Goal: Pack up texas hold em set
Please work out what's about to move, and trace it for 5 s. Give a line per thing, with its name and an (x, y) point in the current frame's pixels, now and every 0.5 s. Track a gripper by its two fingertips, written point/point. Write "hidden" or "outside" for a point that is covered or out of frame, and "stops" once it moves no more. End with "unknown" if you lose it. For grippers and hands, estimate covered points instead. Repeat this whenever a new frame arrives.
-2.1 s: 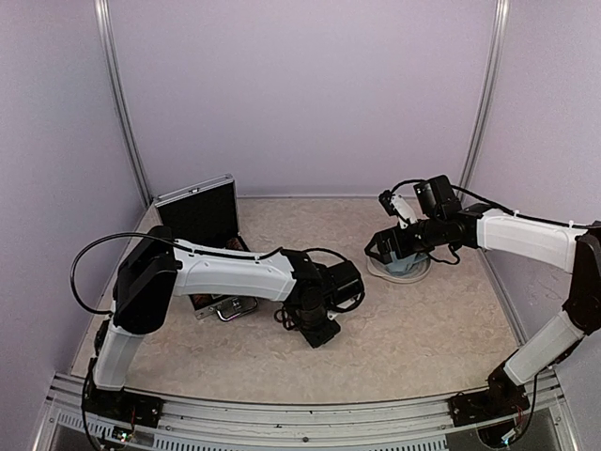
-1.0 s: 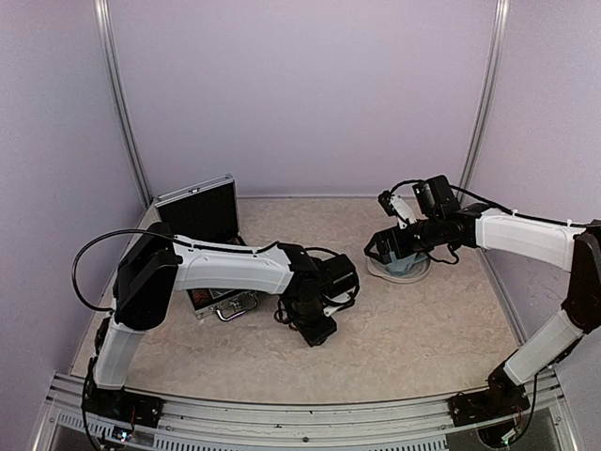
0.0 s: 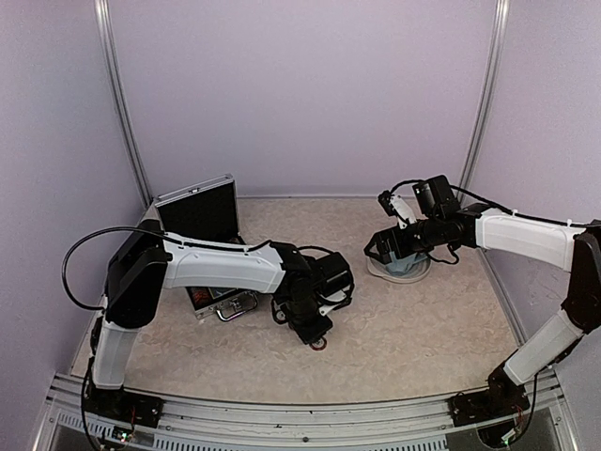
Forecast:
robot's left gripper: (308, 331)/(317, 342) (304, 325)/(318, 342) (265, 293)/(292, 312) (218, 241)/(257, 254) (212, 245)/(251, 258) (213, 245)/(251, 259) (215, 247)/(253, 261) (215, 247)/(253, 261) (215, 247)/(253, 261) (214, 246)/(252, 260) (202, 238)/(241, 249)
robot's right gripper: (366, 251)/(393, 241) (366, 251)/(393, 242) (349, 290)/(373, 271) (321, 344)/(337, 318) (314, 362)/(326, 335) (317, 358)/(326, 335) (316, 359)/(324, 337) (314, 360)/(320, 340) (315, 357)/(319, 341) (315, 356)/(319, 341) (312, 352)/(316, 337)

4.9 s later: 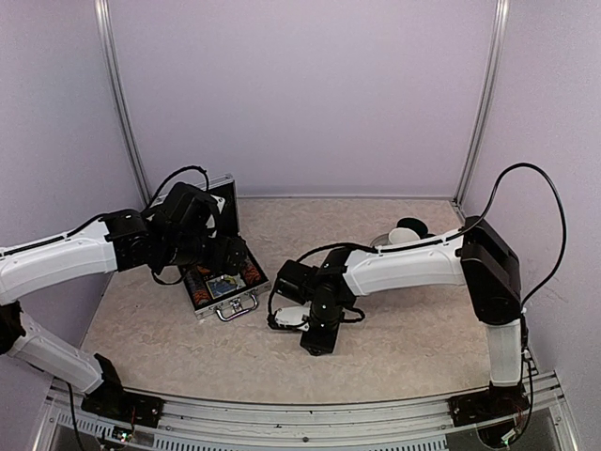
robot's left gripper: (207, 242)/(246, 254) (197, 238)/(236, 248) (198, 240)/(237, 250) (200, 241)/(238, 251) (200, 241)/(238, 251) (201, 243)/(239, 253) (233, 272)/(268, 292) (306, 318)/(332, 347) (305, 336)/(323, 360) (307, 338)/(319, 355) (309, 338)/(321, 354)
robot's right gripper: (314, 354)/(318, 339) (311, 353)/(316, 333) (313, 357)/(318, 336) (314, 353)/(318, 337) (313, 351)/(317, 334) (312, 340)/(318, 321) (333, 290)/(355, 263) (367, 239)/(397, 223) (365, 239)/(394, 225) (364, 240)/(393, 226) (362, 242)/(390, 228)

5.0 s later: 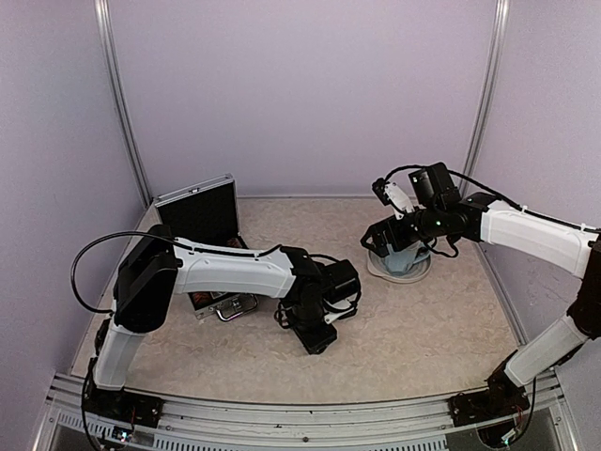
robot's left gripper: (309, 338)/(321, 354) (311, 339)/(321, 353) (312, 339)/(320, 352) (313, 340)/(322, 352) (315, 339)/(326, 353) (317, 336)/(330, 354) (319, 339)/(329, 354) (296, 347)/(305, 359) (262, 354)/(273, 367) (273, 346)/(291, 365) (277, 350)/(293, 371)

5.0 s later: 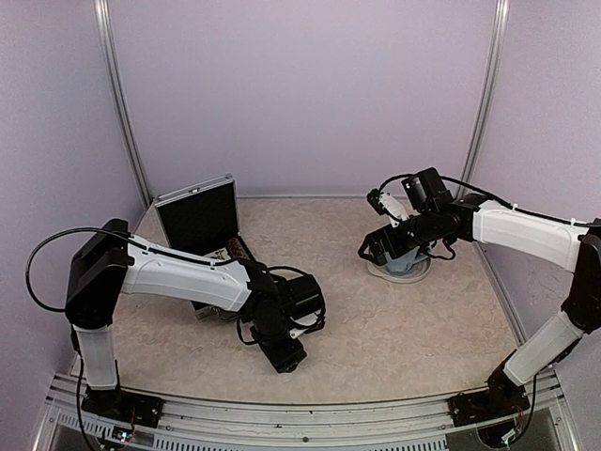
red poker chip: hidden hidden hidden hidden (283, 362) hidden hidden hidden hidden hidden (300, 392)

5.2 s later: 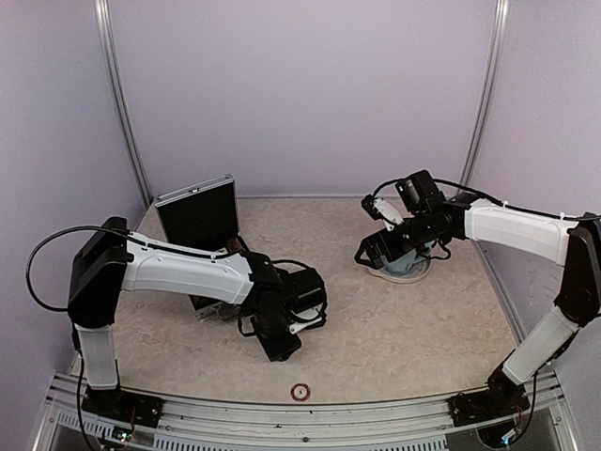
red poker chip: (300, 392) (329, 423) (329, 423) (329, 423) hidden hidden hidden hidden hidden hidden hidden
robot's left gripper: (277, 347)/(285, 360) (283, 338)/(294, 357) (309, 365)/(319, 395) (331, 389)/(337, 422) (335, 396)/(341, 430) (330, 396)/(336, 428) (314, 402)/(320, 429) (312, 405)/(318, 431) (314, 409)/(318, 432) (314, 409)/(318, 429) (314, 409)/(318, 427)
robot's right gripper: (356, 259)/(382, 245) (357, 259)/(383, 245) (357, 261)/(383, 248) (359, 269)/(385, 256) stops

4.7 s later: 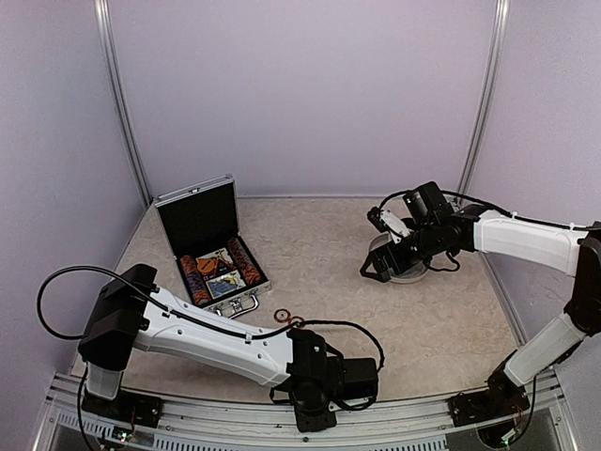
robot's left gripper: (314, 409)/(318, 427) (314, 408)/(318, 425) (314, 406)/(318, 422) (309, 387)/(314, 403) (286, 339)/(294, 353) (264, 298)/(275, 308) (266, 284)/(276, 295) (268, 274)/(279, 284) stops
robot's right gripper: (362, 272)/(387, 259) (362, 273)/(387, 259) (362, 273)/(387, 259) (361, 274)/(386, 260) (361, 274)/(386, 260) (356, 270)/(380, 257) (318, 275)/(331, 274) (293, 272)/(300, 276) (279, 272)/(283, 276) (278, 277)/(280, 280) (276, 277)/(276, 277)

